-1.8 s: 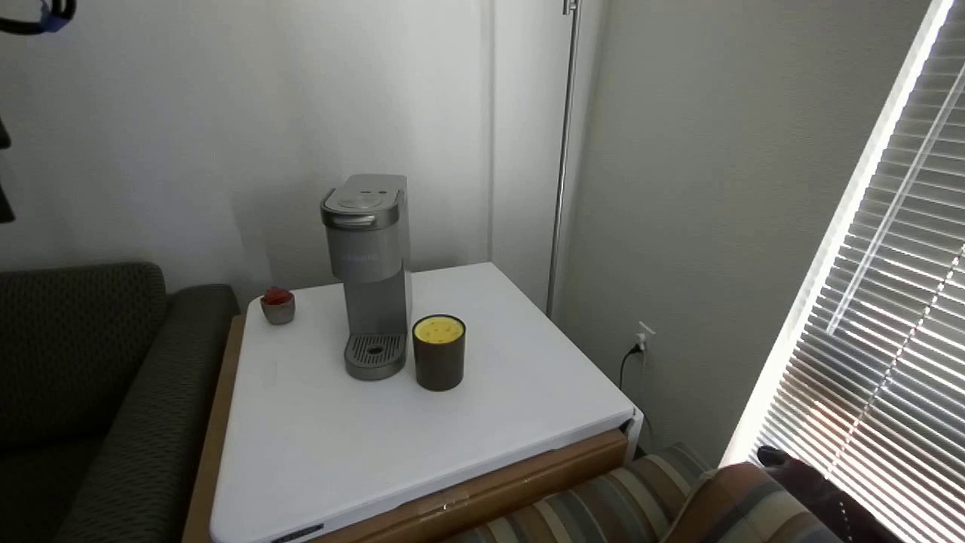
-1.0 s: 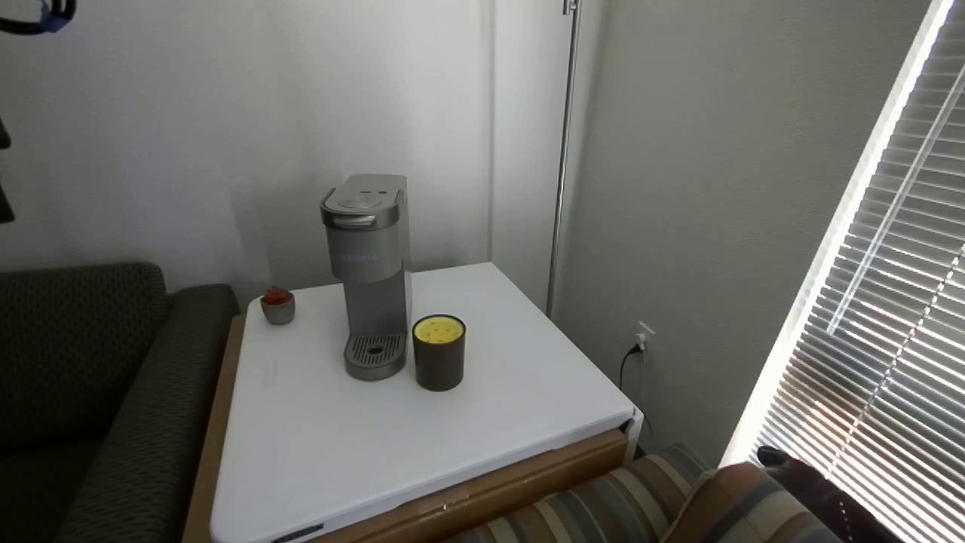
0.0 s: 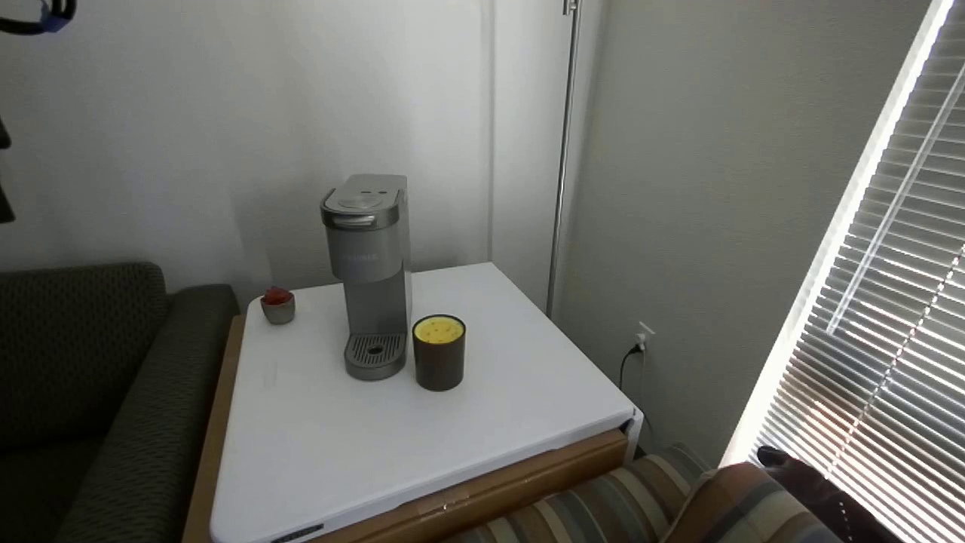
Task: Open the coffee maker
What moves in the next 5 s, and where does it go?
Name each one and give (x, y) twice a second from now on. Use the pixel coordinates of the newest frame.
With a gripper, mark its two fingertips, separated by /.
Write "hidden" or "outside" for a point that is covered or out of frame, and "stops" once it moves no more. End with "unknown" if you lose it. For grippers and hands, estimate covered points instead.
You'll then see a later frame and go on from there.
gripper: outside outside outside (50, 257)/outside (20, 238)/outside (114, 194)/(54, 209) (202, 228)/(140, 240) (222, 209)/(161, 219) (310, 252)/(250, 248) (346, 226)/(301, 220) (353, 235)/(340, 232)

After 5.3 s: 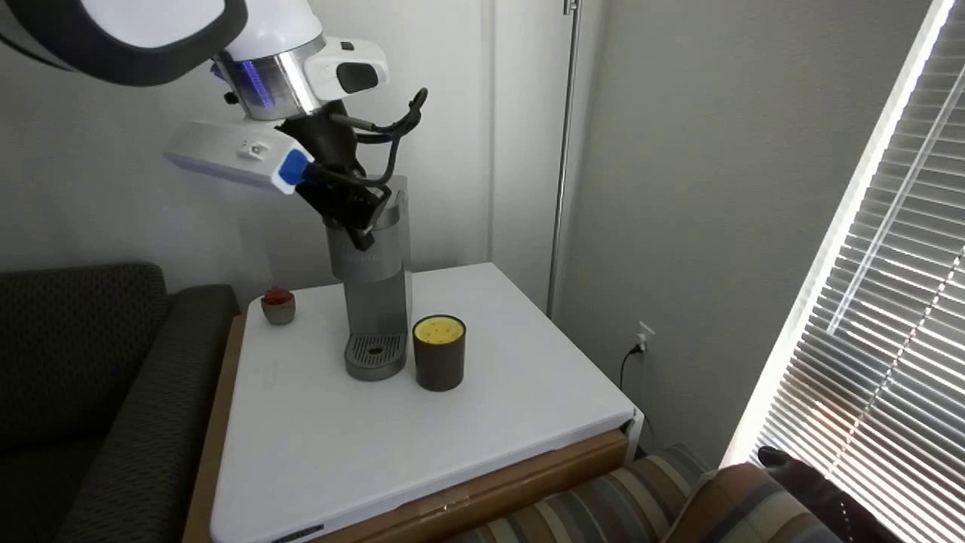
gripper: (368, 245)/(367, 245) (366, 290)/(366, 289) (353, 278)/(353, 277) (363, 252)/(363, 251) (359, 245)/(359, 244) (363, 230)/(363, 230) (362, 197)/(362, 196) (355, 182)/(355, 182) (372, 131)/(372, 131) (425, 144)/(425, 144) (372, 179)/(372, 179)

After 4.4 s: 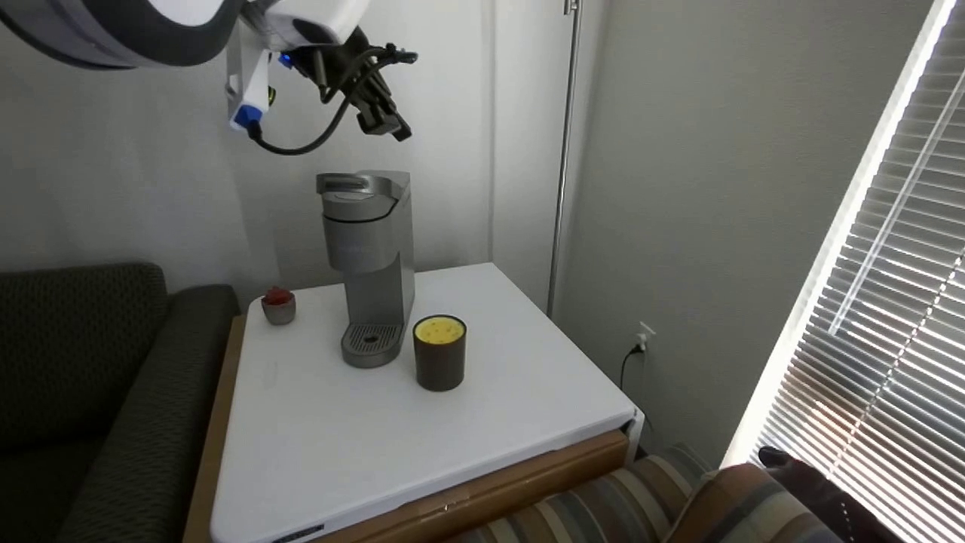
gripper: (402, 132)/(402, 132) (397, 176)/(397, 176) (327, 197)/(327, 197) (327, 186)/(327, 185) (332, 172)/(332, 172) (351, 176)/(351, 176) (355, 194)/(355, 193) (350, 204)/(350, 203) (354, 194)/(354, 194) (356, 186)/(356, 186) (357, 166)/(357, 165)

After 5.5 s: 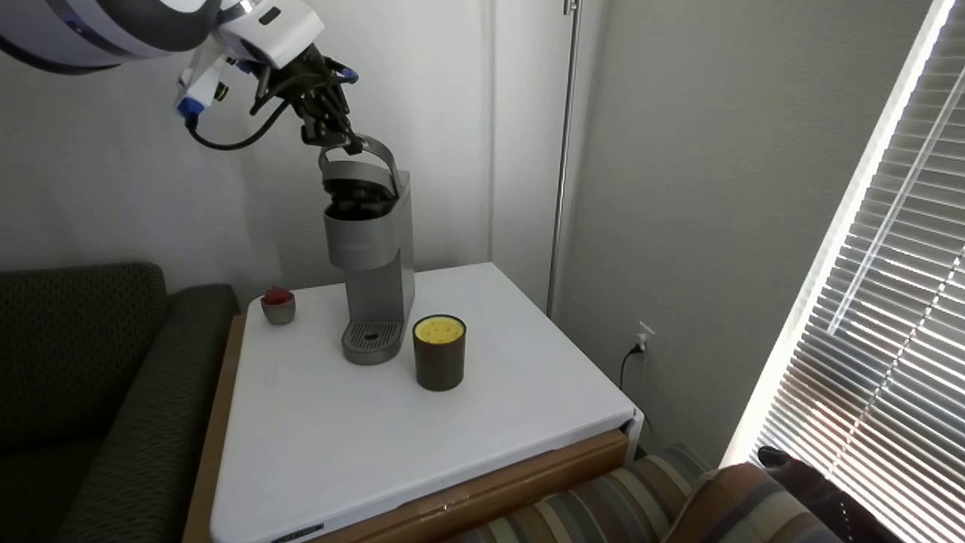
gripper: (355, 149)/(355, 148) (349, 136)/(349, 136) (349, 122)/(349, 122) (351, 124)/(351, 124) (355, 121)/(355, 121) (360, 116)/(360, 116) (361, 112)/(361, 111) (364, 110)/(363, 110) (370, 96)/(369, 96) (357, 80)/(356, 79) (282, 89)/(281, 89)

